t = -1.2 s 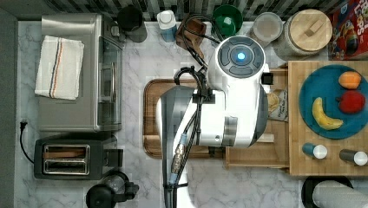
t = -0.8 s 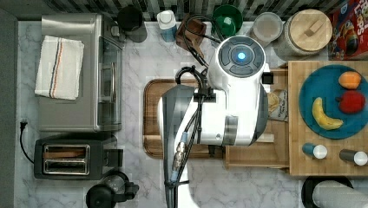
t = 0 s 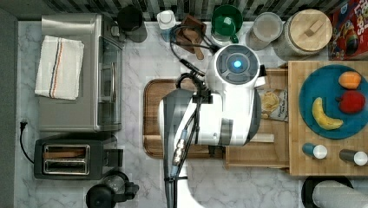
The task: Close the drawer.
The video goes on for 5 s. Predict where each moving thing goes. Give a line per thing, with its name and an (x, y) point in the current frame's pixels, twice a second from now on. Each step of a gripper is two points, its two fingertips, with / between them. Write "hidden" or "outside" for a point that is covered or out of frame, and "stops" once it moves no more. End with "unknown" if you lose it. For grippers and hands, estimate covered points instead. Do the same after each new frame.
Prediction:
wooden drawer with black handle: (259, 118) (259, 118) (259, 118) (259, 118) (259, 118) (259, 118) (263, 118) (282, 118) (307, 118) (319, 118) (320, 118)
small bag of chips: (263, 103) (263, 103) (263, 103) (263, 103) (263, 103) (263, 103) (267, 103) (286, 103) hidden hidden hidden
pale wooden block: (258, 138) (258, 138) (258, 138) (258, 138) (258, 138) (258, 138) (262, 138) (280, 138) hidden hidden hidden
robot gripper: (220, 80)/(220, 84) (202, 88)/(203, 92) (190, 93)/(191, 97) (184, 99)/(186, 103) (190, 104)/(193, 107) (199, 107)/(202, 110) (210, 110)/(213, 112) (230, 107)/(233, 110) (255, 107)/(258, 109) (267, 105)/(271, 107) (269, 103)/(272, 105)

